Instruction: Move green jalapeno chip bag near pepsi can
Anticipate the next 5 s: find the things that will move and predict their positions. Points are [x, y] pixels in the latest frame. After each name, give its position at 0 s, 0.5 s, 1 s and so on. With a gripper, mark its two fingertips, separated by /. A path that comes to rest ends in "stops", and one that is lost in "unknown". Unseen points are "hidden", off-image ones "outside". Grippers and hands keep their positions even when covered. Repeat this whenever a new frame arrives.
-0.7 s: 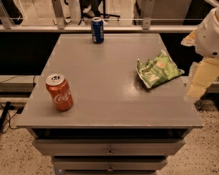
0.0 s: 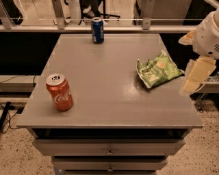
green jalapeno chip bag: [158, 70] [158, 70] [158, 70] [157, 70] [157, 70] [163, 60] [168, 48] [150, 41] [133, 38] [122, 39] [117, 38]
robot gripper: [183, 94]/[179, 41] [177, 84]/[175, 43] [169, 79]/[169, 48] [162, 76]/[162, 54] [154, 74]/[155, 61] [159, 61]/[160, 51] [165, 49]/[166, 38] [147, 42]/[148, 32] [131, 39]/[132, 30] [120, 39]/[122, 30] [116, 39]/[117, 30]

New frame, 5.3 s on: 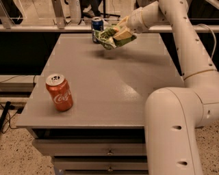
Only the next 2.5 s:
green jalapeno chip bag: [114, 38] [112, 37] [111, 36] [112, 43] [111, 47] [110, 48]
robot gripper: [113, 38]/[115, 29] [111, 38]/[113, 29] [110, 36]/[112, 27] [111, 42]/[113, 21] [115, 49]/[120, 13] [129, 40]/[135, 5]

